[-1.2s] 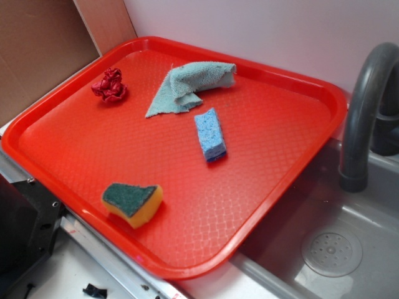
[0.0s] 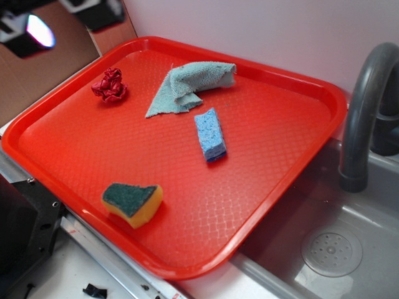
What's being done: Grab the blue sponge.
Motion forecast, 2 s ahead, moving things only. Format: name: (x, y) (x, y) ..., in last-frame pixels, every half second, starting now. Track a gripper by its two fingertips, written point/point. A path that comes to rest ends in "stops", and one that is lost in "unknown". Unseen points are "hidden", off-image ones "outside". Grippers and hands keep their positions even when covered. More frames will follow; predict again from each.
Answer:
robot's right gripper: (58, 45)/(113, 24) (141, 87)/(194, 62) (187, 132)/(238, 118) (197, 146)/(246, 136) (205, 146)/(237, 139)

